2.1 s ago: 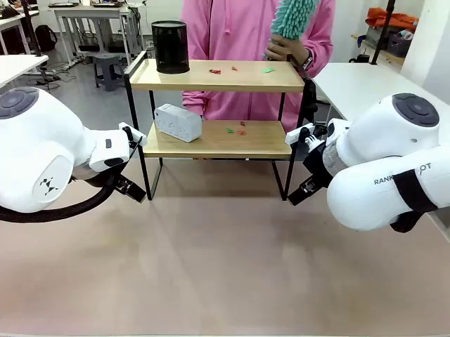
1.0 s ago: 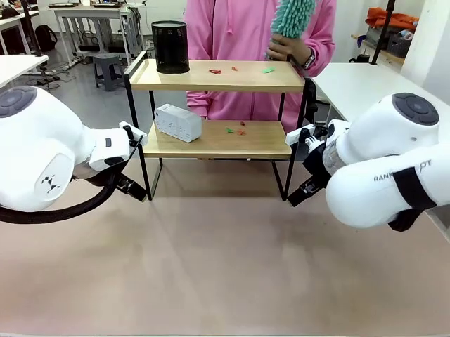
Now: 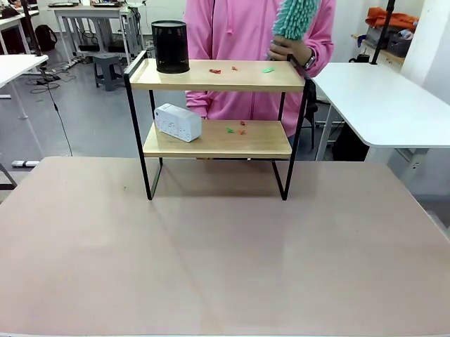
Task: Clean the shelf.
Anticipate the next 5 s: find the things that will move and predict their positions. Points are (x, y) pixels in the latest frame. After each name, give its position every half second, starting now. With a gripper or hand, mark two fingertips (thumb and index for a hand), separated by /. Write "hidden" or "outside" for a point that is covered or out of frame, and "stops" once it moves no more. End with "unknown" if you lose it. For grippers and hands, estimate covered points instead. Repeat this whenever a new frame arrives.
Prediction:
teal microfiber duster: (295, 16) (321, 34) (345, 94) (343, 94) (346, 94) (346, 96) (346, 96) (346, 96) (346, 95) (345, 97) (352, 103)
hand on the right: (286, 34)/(274, 38) (298, 45)/(287, 49) outside outside outside outside outside outside outside outside (311, 120)/(301, 129)
robot's right gripper: outside outside outside outside (381, 131)/(385, 96) (355, 126)/(360, 92) (351, 123)/(357, 88) (352, 120)/(356, 92) (358, 112)/(360, 96) (353, 111)/(354, 106) (354, 114)/(355, 109)

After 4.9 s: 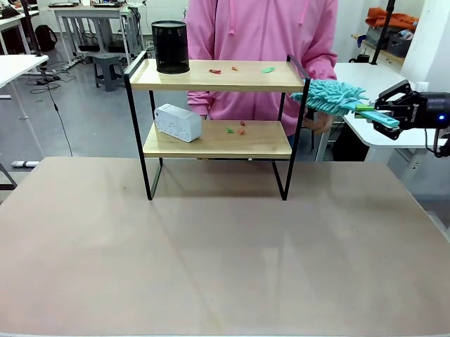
teal microfiber duster: (345, 103) (383, 104) (418, 163) (420, 171) (420, 171) (420, 171) (420, 171) (401, 159) (372, 159) (330, 163) (323, 150)
white power strip: (178, 123) (178, 123) (178, 123) (178, 123) (180, 122) hidden (230, 14) (234, 18) (240, 16) (258, 13) (264, 12)
hand on the left: outside outside outside outside (183, 103)/(161, 121) outside (217, 31)/(237, 27) (221, 35)/(240, 29) (229, 30)/(249, 27) (246, 25)/(266, 24) (252, 23)/(272, 22)
hand on the right: (314, 112)/(302, 121) (300, 150)/(299, 161) outside outside outside outside outside outside outside outside outside
robot's right gripper: (354, 114)/(355, 109) (404, 120)/(405, 115) outside outside outside outside outside outside (431, 190)/(430, 188) (359, 187)/(355, 186) (353, 180)/(350, 179)

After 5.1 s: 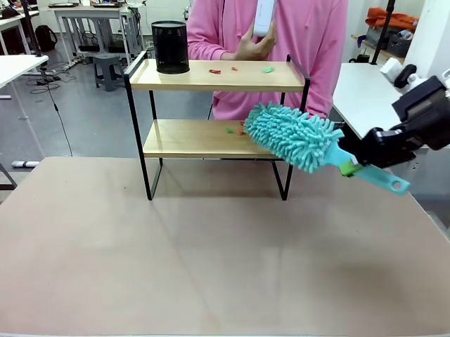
teal microfiber duster: (322, 147) (298, 143) (289, 143) (285, 142) (278, 140) (264, 141) (254, 157) (255, 179) (280, 169) (361, 136) (411, 118)
white power strip: (266, 12) (266, 12) (267, 12) (268, 12) (268, 12) (269, 12) (269, 12) (271, 12) (273, 12) (274, 12) (255, 34)
small green paper scrap: (230, 131) (230, 131) (230, 131) (230, 131) (229, 131) (221, 133) (200, 160) (181, 208) stops
salmon paper scrap: (241, 133) (242, 132) (242, 130) (240, 128) (235, 128) (221, 130) (199, 160) (181, 213) stops
red paper scrap: (243, 124) hidden hidden hidden hidden hidden hidden hidden (201, 229) stops
hand on the left: (253, 23)/(273, 22) (254, 23)/(275, 21) (255, 23)/(276, 20) (255, 23)/(276, 21) (255, 23)/(276, 21) (255, 23)/(276, 21) (256, 23)/(277, 22) (257, 24)/(277, 23) (259, 25)/(279, 23) (260, 24)/(280, 24) (247, 42)/(256, 43)
robot's right gripper: (346, 174)/(343, 173) (318, 170)/(314, 170) (305, 170)/(301, 170) (302, 171)/(298, 171) (295, 169)/(291, 169) (284, 167)/(280, 167) (272, 177)/(269, 177) (297, 200)/(296, 199) (324, 190)/(324, 188) (438, 168)/(442, 163) outside

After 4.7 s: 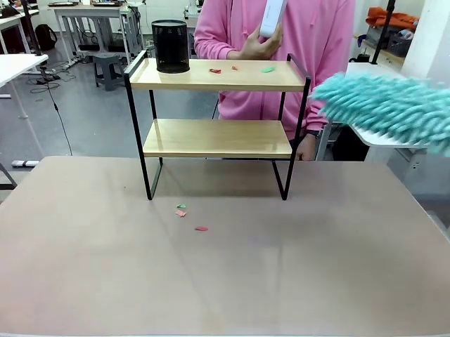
teal microfiber duster: (408, 118) (414, 117) (420, 117) (425, 117) (425, 117) (425, 116) (417, 70) (401, 47) (394, 56) (337, 53) (309, 49)
white power strip: (274, 13) (242, 49) (210, 85) (177, 121) stops
black mesh pen holder: (171, 47) (171, 47) (171, 47) (171, 47) (175, 37) (217, 21) (240, 11) (238, 12) (243, 17) (252, 20) (275, 15)
hand on the left: (261, 24)/(281, 24) (237, 54)/(240, 55) (213, 85)/(199, 87) (189, 115)/(159, 118) (194, 59)/(153, 44) (226, 24)/(205, 8) (242, 12)/(236, 2) (241, 13)/(234, 3) (245, 18)/(240, 8) (253, 20)/(248, 11) (274, 14)/(272, 2)
robot's right gripper: outside outside outside outside outside outside outside (401, 85)/(399, 81) (414, 90)/(411, 87) (353, 81)/(349, 79) (323, 78)/(318, 77)

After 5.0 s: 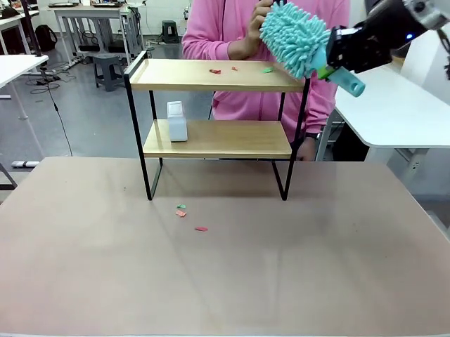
teal microfiber duster: (309, 49) (290, 62) (269, 73) (255, 88) (297, 100) (323, 55) (408, 48) (434, 107) (432, 139) (434, 132) (436, 118)
black mesh pen holder: (275, 15) (278, 13) (282, 13) (283, 14) (284, 15) (284, 16) (284, 17) (265, 13) (204, 32) (170, 46) (168, 46)
red paper scrap: (215, 72) (215, 72) (215, 72) hidden (196, 231) stops
tiny orange paper scrap: (234, 68) (233, 68) (225, 68) hidden (205, 217) (210, 223) stops
light green paper scrap: (268, 70) hidden hidden (193, 132) (157, 268) (153, 270) stops
hand on the left: (274, 14)/(272, 2) (279, 14)/(278, 2) (283, 15)/(283, 4) (285, 17)/(283, 7) (285, 18)/(283, 8) (285, 18)/(283, 8) (284, 19)/(282, 10) (268, 16)/(258, 5) (217, 34)/(189, 19) (190, 37)/(164, 17) (201, 66)/(190, 54)
robot's right gripper: (323, 78)/(318, 77) (307, 93)/(303, 91) (287, 100)/(283, 99) (278, 106)/(275, 103) (348, 111)/(348, 105) (393, 75)/(396, 66) outside outside outside stops

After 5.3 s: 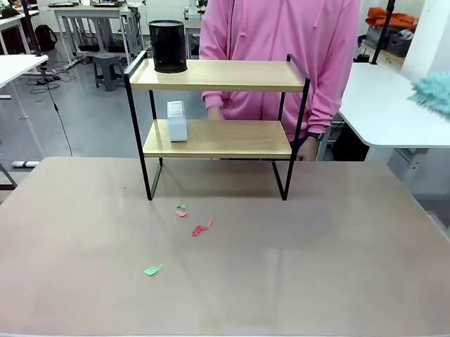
teal microfiber duster: (439, 97) (394, 51) (380, 90) (316, 170) (278, 201) (276, 196) (279, 190) (277, 190) (275, 193) (273, 194) (271, 194)
hand on the left: (220, 124)/(213, 131) (214, 124)/(209, 131) (219, 125)/(213, 131) (221, 125)/(214, 131) (222, 125)/(216, 131) (224, 125)/(217, 131) (226, 125)/(219, 131) (229, 124)/(223, 131) (225, 125)/(219, 131) (205, 126)/(198, 133) outside
hand on the right: (297, 156)/(301, 164) (299, 156)/(302, 164) (299, 156)/(302, 164) outside (300, 157)/(304, 164) (302, 156)/(306, 164) (304, 156)/(307, 164) (309, 156)/(312, 165) (314, 157)/(316, 165) outside outside
robot's left gripper: outside (63, 82)/(83, 107) (61, 93)/(85, 117) (113, 119)/(125, 138) (144, 144)/(157, 163) (160, 183)/(170, 196) (162, 196)/(176, 208) (171, 208)/(179, 214) (177, 203)/(184, 209) (180, 213)/(183, 215) (180, 213)/(182, 215)
robot's right gripper: outside outside outside (425, 183)/(430, 178) (360, 196)/(362, 194) (355, 191)/(358, 189) (355, 189)/(358, 187) (353, 191)/(355, 189) (352, 194)/(354, 191) (349, 192)/(352, 190) (344, 193)/(361, 176)

